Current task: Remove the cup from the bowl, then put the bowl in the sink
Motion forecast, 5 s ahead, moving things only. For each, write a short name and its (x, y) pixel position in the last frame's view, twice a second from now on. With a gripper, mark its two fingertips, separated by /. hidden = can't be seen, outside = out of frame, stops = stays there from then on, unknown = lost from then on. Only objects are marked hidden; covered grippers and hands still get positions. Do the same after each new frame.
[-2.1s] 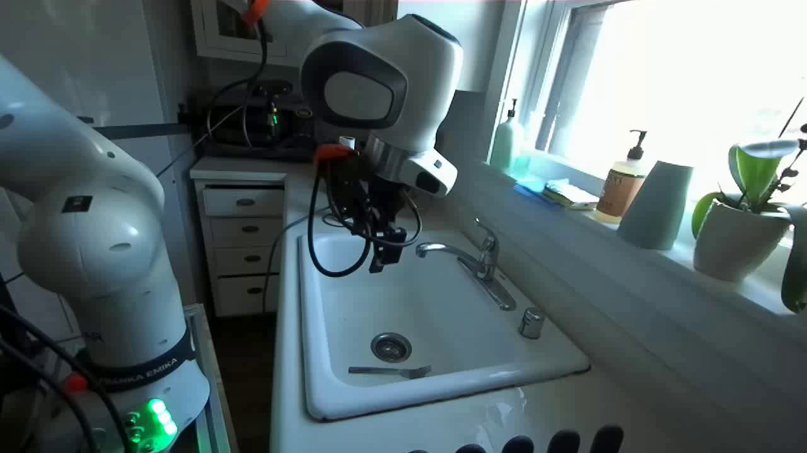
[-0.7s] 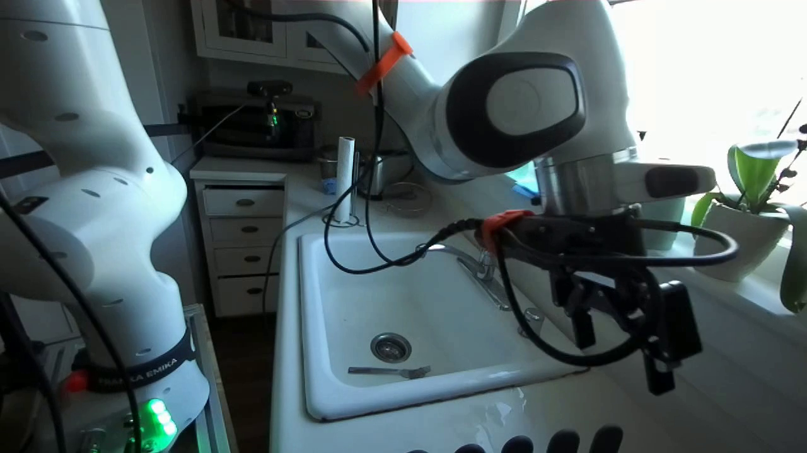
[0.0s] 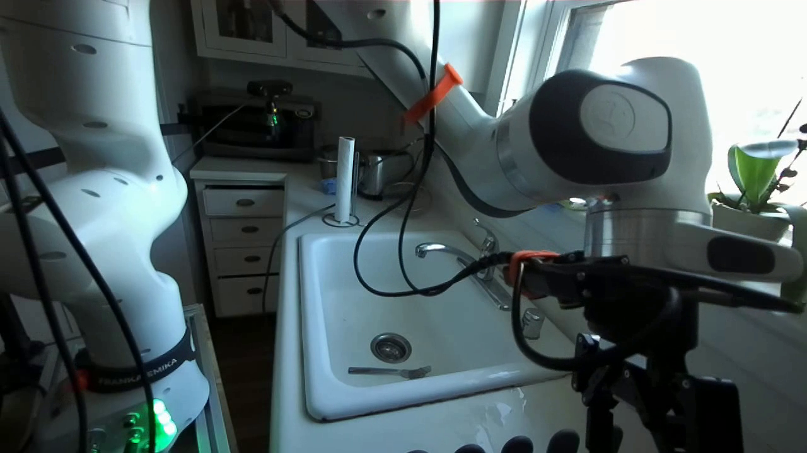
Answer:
light green cup: hidden hidden hidden (687, 444) (656, 362) (600, 339) (594, 371) (596, 379) (598, 387) stops
gripper: outside outside outside (658, 417)/(655, 415) (622, 293)/(620, 293) (581, 301)/(579, 300) (584, 342)/(583, 340) (593, 360)/(591, 357) (630, 355)/(611, 330) outside/(691, 391) outside

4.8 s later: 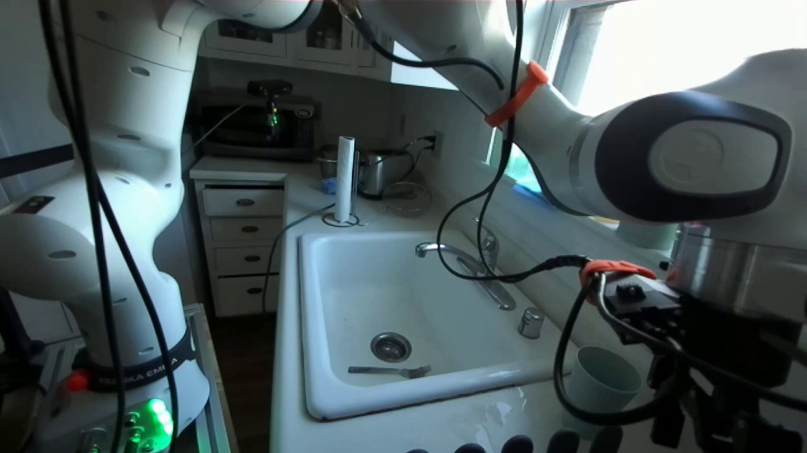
blue bowl: hidden hidden hidden hidden hidden hidden hidden (672, 449) (574, 372) (473, 327) (428, 317)
gripper: outside/(668, 448) outside outside outside outside outside outside (661, 444)/(660, 441) (555, 317)/(555, 315) (438, 280)/(438, 279) (426, 281)/(426, 280)

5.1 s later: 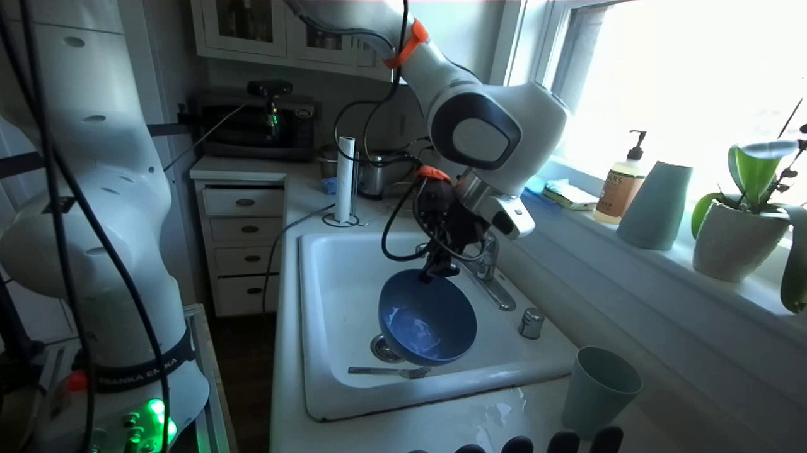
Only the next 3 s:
blue bowl: (427, 317) (418, 324) (425, 340) (425, 352) (423, 361) stops
gripper: (424, 282)/(424, 281) (414, 289)/(414, 288) (419, 305)/(419, 304) (419, 323)/(419, 322) (420, 336)/(420, 334) (425, 349)/(423, 329) (439, 345)/(435, 311)

